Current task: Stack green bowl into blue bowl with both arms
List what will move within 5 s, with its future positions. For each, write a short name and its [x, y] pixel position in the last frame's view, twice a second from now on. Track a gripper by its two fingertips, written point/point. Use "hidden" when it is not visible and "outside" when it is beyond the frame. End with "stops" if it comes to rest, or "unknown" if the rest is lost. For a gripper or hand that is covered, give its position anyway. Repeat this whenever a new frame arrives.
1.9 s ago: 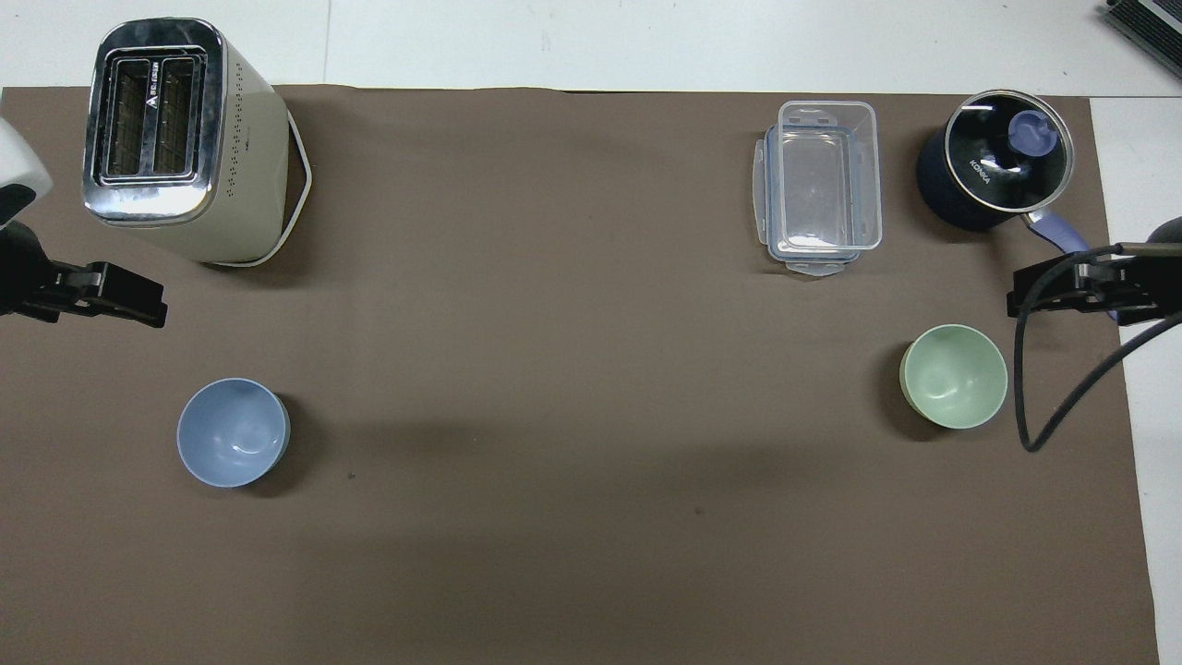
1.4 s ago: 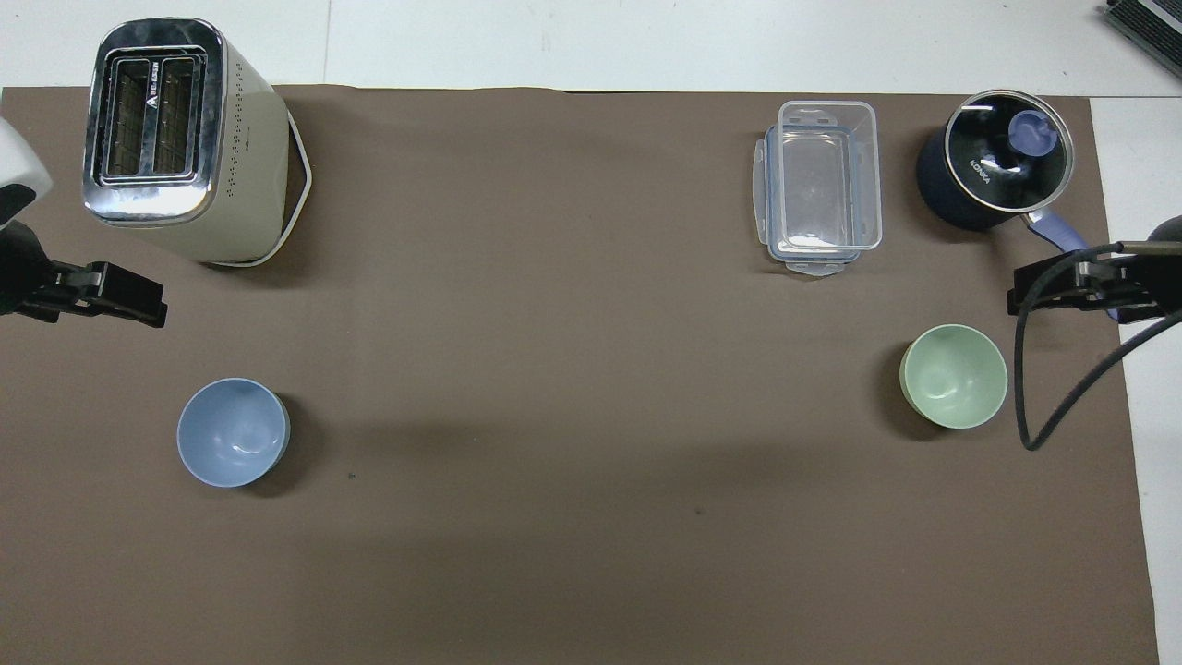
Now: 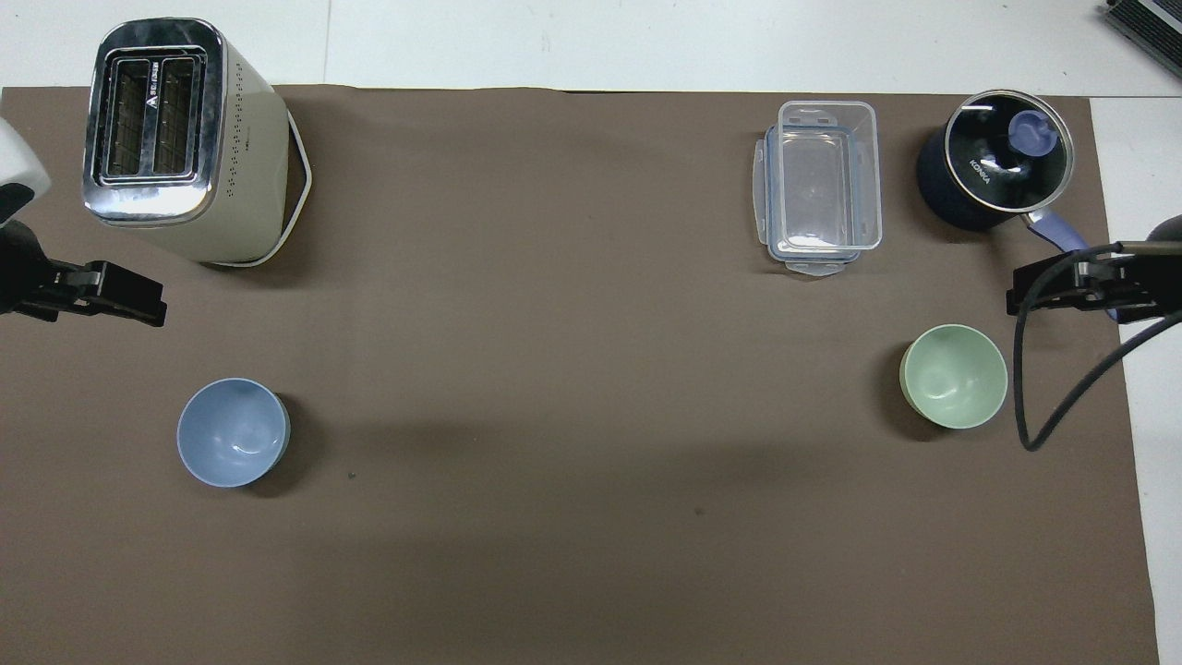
robot's left gripper: [159, 316]/[59, 312] [169, 311]/[71, 305] [156, 343]/[70, 331] [220, 398]/[147, 386] [257, 431]/[198, 422] [221, 416]/[219, 415] [279, 384]/[278, 384] [402, 398]/[401, 398] [361, 395]/[359, 395] [361, 403]/[306, 402] [319, 408]/[241, 405]

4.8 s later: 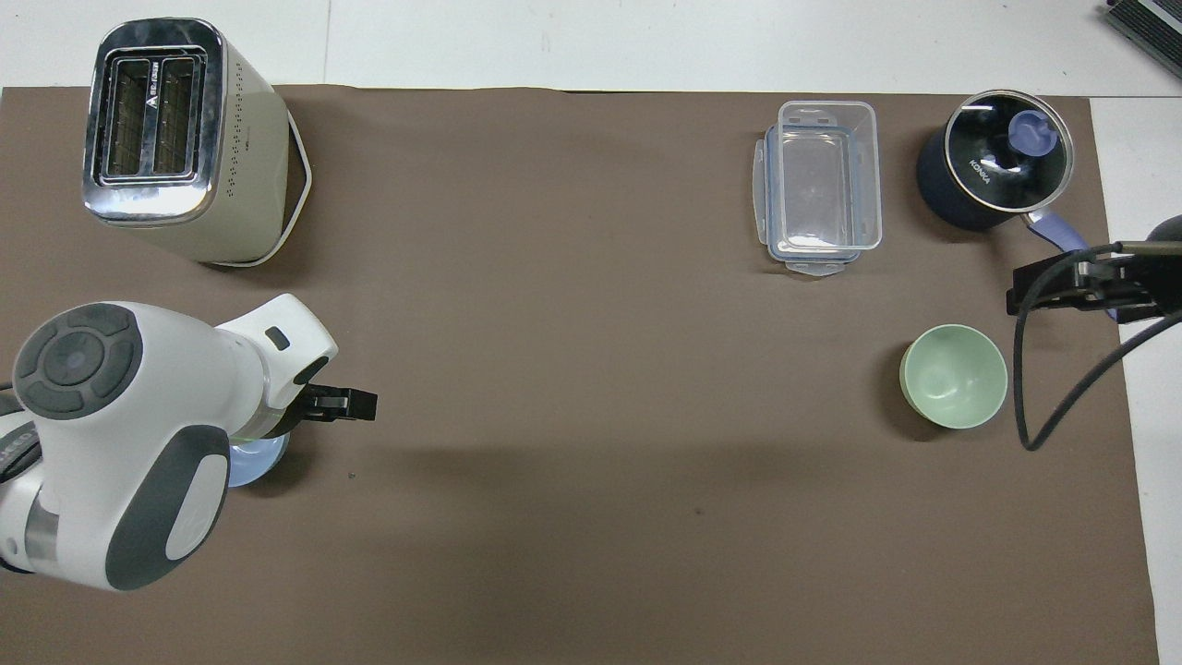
blue bowl: [233, 432] [233, 432] [233, 432] [247, 435] [291, 421] [409, 421] [527, 453] [564, 467] stops
robot's left gripper: [359, 409]/[282, 406] [183, 415]/[107, 413] [208, 410]/[136, 402] [221, 437]/[196, 433] [220, 413]/[216, 412] [369, 407]/[366, 406] [494, 448]/[491, 448] [528, 456]/[507, 453] [458, 367]/[388, 369] [279, 323]/[200, 316] [137, 323]/[49, 317]
robot's right gripper: [1115, 313]/[1011, 305] [1115, 313]/[1011, 305] [1115, 313]/[1011, 305] [1115, 313]/[1011, 305] [1115, 313]/[1011, 305] [1106, 312]/[1002, 306] [1108, 312]/[1004, 305] [1109, 301]/[1007, 294] [1131, 312]/[1044, 312] [1049, 358]/[980, 362] [1015, 365]/[955, 370]

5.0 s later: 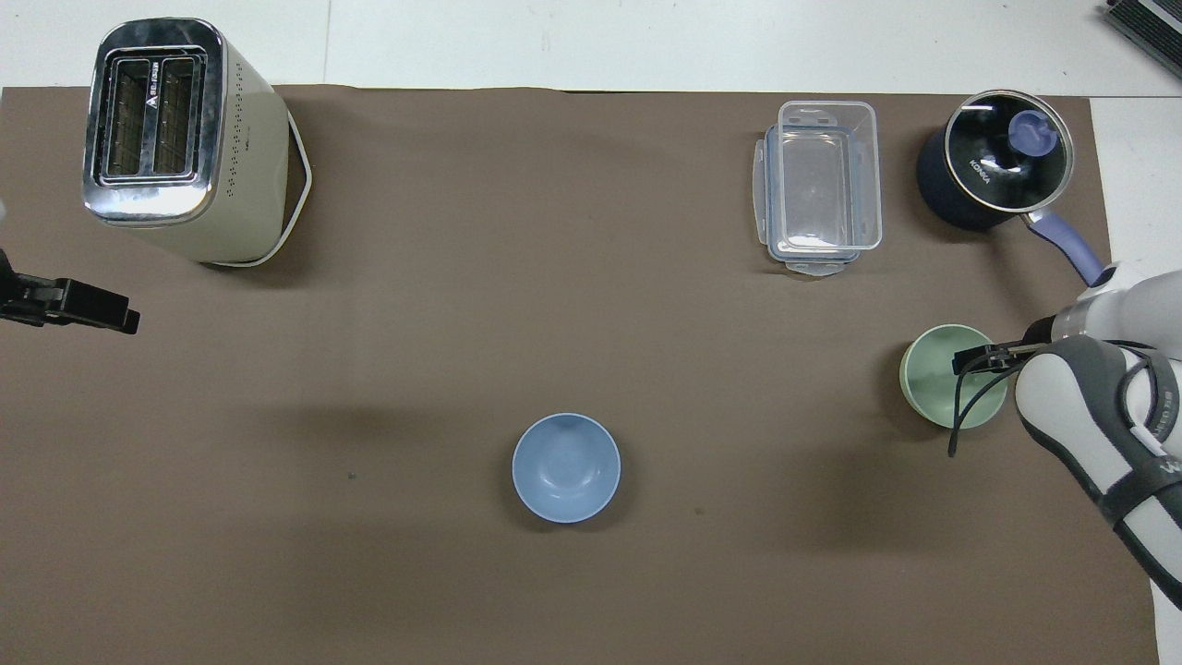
green bowl: [953, 377] [949, 377] [948, 385] [920, 402] [730, 419] [602, 446] [566, 453] [564, 459] stops
robot's left gripper: [132, 324]/[45, 317] [156, 330]/[60, 326] [144, 331]/[49, 330] stops
robot's right gripper: [1016, 365]/[954, 370] [991, 368]/[965, 370] [996, 373]/[993, 373] [966, 394]/[963, 395] [787, 407]/[783, 408] [655, 439]/[652, 440] [620, 442]/[616, 442] [618, 452]/[615, 452] [615, 460]/[612, 460] [625, 459]/[603, 461] [716, 425]/[642, 426]

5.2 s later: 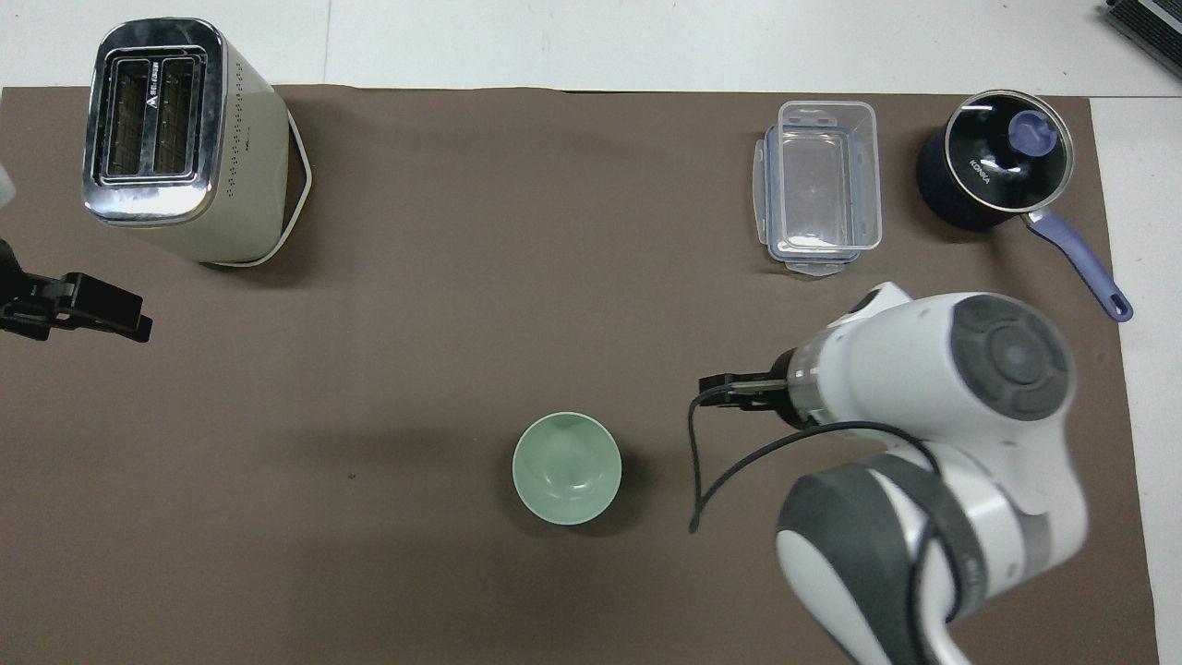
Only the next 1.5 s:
robot's right gripper: [788, 401]/[711, 399] [985, 321]/[891, 315] [1086, 291]/[976, 281] [1107, 307]/[996, 295]

